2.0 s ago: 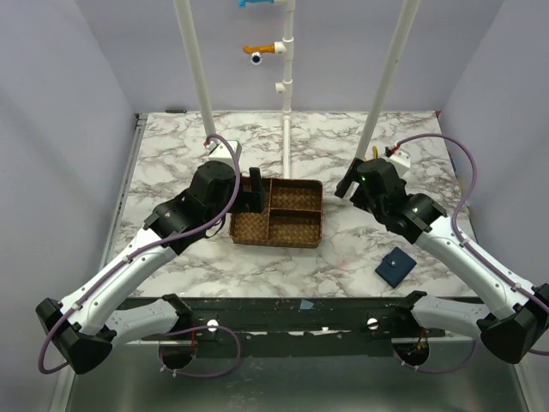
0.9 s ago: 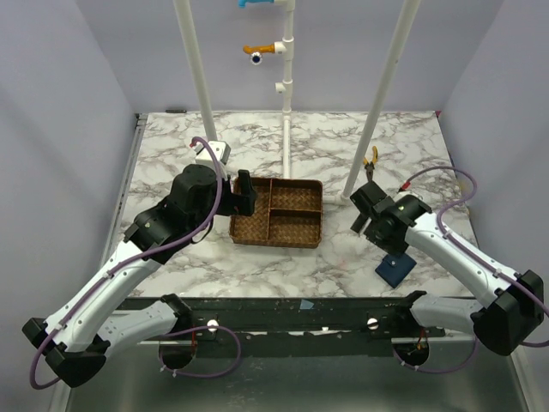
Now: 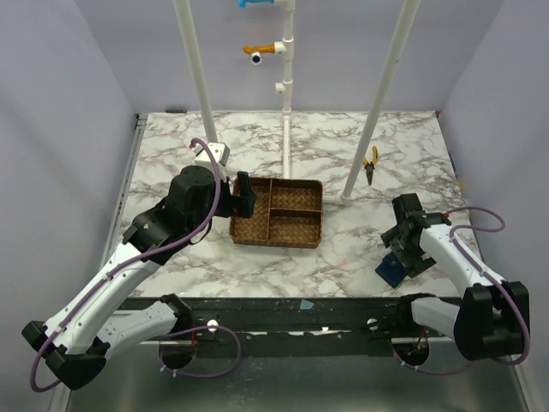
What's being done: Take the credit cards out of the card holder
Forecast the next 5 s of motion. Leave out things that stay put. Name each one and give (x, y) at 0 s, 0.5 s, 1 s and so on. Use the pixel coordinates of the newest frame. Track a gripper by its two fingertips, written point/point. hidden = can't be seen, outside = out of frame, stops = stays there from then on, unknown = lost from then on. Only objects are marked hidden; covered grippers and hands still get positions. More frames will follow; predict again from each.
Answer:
blue card holder: (395, 267) (392, 264) (365, 254) (352, 257) (352, 257) (351, 256) (331, 265) (313, 273) (307, 276) stops
robot's left gripper: (223, 190)/(255, 194) (226, 192)/(257, 197) (241, 210)/(270, 213) (251, 229)/(276, 231) (252, 230)/(276, 231) (250, 241)/(269, 241) (255, 256)/(270, 256) (266, 264)/(278, 265) (280, 273)/(289, 275) (300, 270)/(308, 273) (296, 270)/(304, 274)
robot's right gripper: (390, 248)/(407, 272) (387, 250)/(399, 264) (357, 241)/(369, 249) (343, 244)/(362, 256) (357, 244)/(375, 260) (352, 238)/(367, 250) (333, 255)/(348, 264) (310, 267)/(322, 273) (313, 272)/(321, 277) (317, 275)/(320, 277) (317, 274)/(319, 276)

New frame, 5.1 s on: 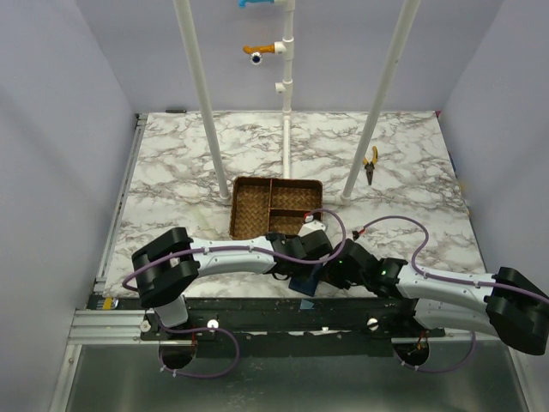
robot's left gripper: (296, 270)/(305, 274) (296, 270)/(305, 274) (300, 270)/(300, 270) (294, 267)/(294, 267) (289, 264)/(289, 264) (287, 263)/(287, 263) (288, 261)/(288, 261) (288, 260)/(288, 260) (286, 261)/(286, 261) (282, 262)/(282, 262) (280, 263)/(280, 263)
robot's right gripper: (317, 274)/(319, 276) (316, 274)/(318, 276) (316, 274)/(317, 275) (313, 273)/(315, 274) (311, 270)/(322, 275) (302, 261)/(319, 267) (296, 261)/(317, 266) (291, 263)/(312, 268) (297, 266)/(310, 268) (306, 265)/(318, 268) (317, 269)/(330, 272)

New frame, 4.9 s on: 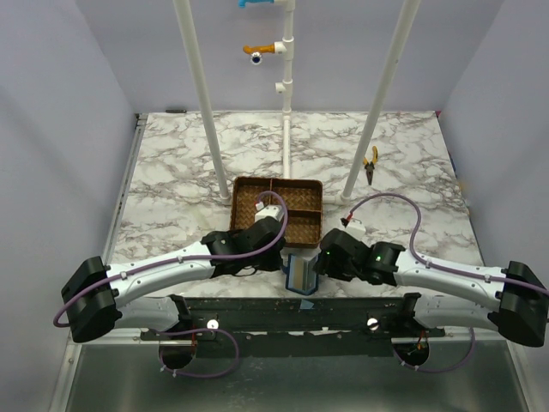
blue card holder: (302, 274) (304, 276) (302, 276) (298, 276) (293, 276) (290, 275) (285, 275) (282, 274) (280, 273) (283, 273) (291, 276)
robot's left gripper: (281, 262)/(281, 262) (277, 266)/(277, 266) (275, 270)/(275, 270) (277, 273)/(277, 273) (278, 273)/(281, 273) (282, 270)/(282, 270) (285, 273)/(285, 273) (280, 273)/(280, 273) (268, 271)/(268, 271) stops
robot's right gripper: (315, 268)/(328, 271) (322, 272)/(336, 275) (319, 265)/(323, 266) (311, 262)/(311, 262) (305, 262)/(305, 262) (302, 262)/(302, 262) (296, 262)/(296, 262) (286, 262)/(286, 262) (288, 261)/(288, 261) (296, 262)/(300, 263) (313, 272)/(319, 274)

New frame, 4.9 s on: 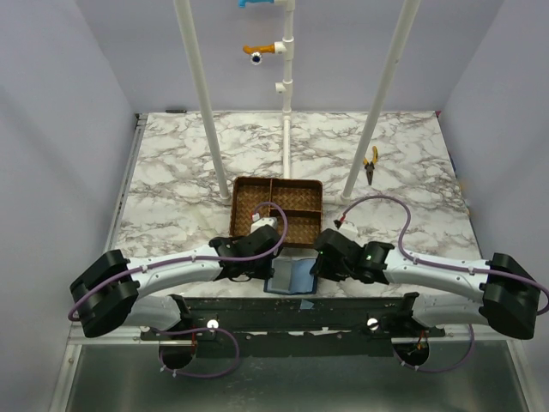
robot's left gripper: (271, 273)/(271, 273) (271, 273)/(271, 273) (273, 273)/(273, 273) (285, 270)/(285, 270) (300, 277)/(300, 277) (301, 278)/(301, 278) (286, 273)/(286, 273) (277, 274)/(277, 274) (274, 274)/(274, 274) (277, 274)/(277, 274) (280, 275)/(280, 275)
robot's right gripper: (312, 271)/(317, 273) (312, 266)/(323, 268) (291, 254)/(300, 256) (296, 250)/(305, 252) (311, 260)/(317, 262) (309, 271)/(310, 272) (306, 272)/(306, 272) (306, 272)/(306, 273) (304, 272)/(304, 272) (300, 271)/(303, 272) (299, 270)/(304, 272)

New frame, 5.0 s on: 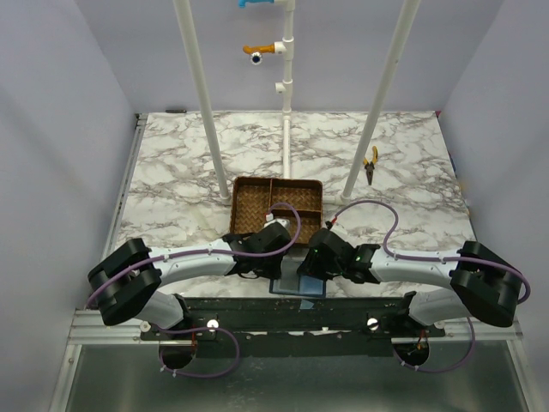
blue card holder: (298, 278) (298, 278) (298, 278) (298, 278) (298, 278) (298, 278) (298, 278) (298, 278) (293, 276) (285, 272) (284, 272)
robot's left gripper: (280, 275)/(280, 275) (274, 275)/(274, 275) (277, 275)/(277, 275) (280, 277)/(280, 277) (274, 271)/(275, 271) (262, 268)/(268, 270) (259, 268)/(265, 270) (264, 273)/(266, 273) (265, 262)/(265, 262) (273, 250)/(273, 250) (248, 266)/(248, 266)

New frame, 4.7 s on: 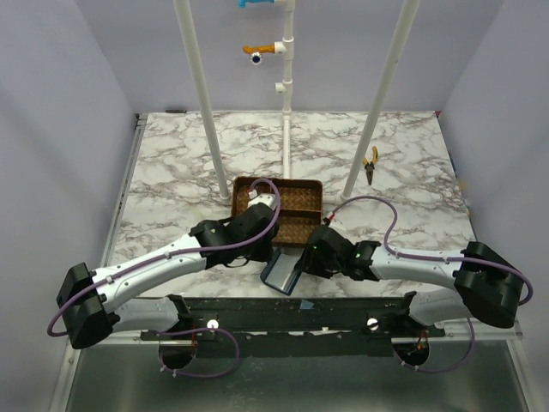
robot's left gripper: (271, 252)/(271, 252) (242, 275)/(242, 275) (255, 271)/(255, 271) (255, 256)/(260, 257) (273, 255)/(273, 255) (283, 260)/(283, 260) (289, 253)/(289, 253) (286, 258)/(286, 258) (278, 273)/(278, 273) (283, 274)/(285, 274) (286, 273)/(289, 273)
robot's right gripper: (296, 267)/(306, 270) (293, 265)/(303, 268) (288, 262)/(293, 263) (276, 266)/(281, 267) (275, 266)/(279, 267) (289, 263)/(293, 264) (282, 270)/(286, 271) (275, 280)/(278, 280) (278, 274)/(285, 274) (300, 270)/(307, 271) (306, 267)/(310, 268)

